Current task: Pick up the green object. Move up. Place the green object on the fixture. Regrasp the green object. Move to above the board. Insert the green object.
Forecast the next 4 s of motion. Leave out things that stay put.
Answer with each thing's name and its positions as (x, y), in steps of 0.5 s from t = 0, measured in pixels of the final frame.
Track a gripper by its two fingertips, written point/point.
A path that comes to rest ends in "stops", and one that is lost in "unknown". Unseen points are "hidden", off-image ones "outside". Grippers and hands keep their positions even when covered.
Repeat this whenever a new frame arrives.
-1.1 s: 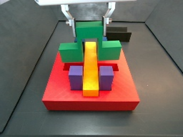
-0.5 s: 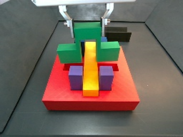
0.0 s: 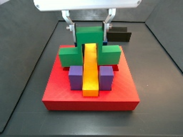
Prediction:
green arch-shaped block: (90, 49) (89, 50) (89, 50) (89, 52) (90, 55) (91, 55) (91, 56) (91, 59) (91, 65)
gripper: (97, 39)/(82, 39) (97, 40)/(82, 41) (96, 40)/(81, 41) (96, 43)/(81, 44) (98, 46)/(83, 46) (98, 47)/(84, 47) (99, 48)/(85, 48) (97, 50)/(83, 50) (97, 60)/(84, 60)

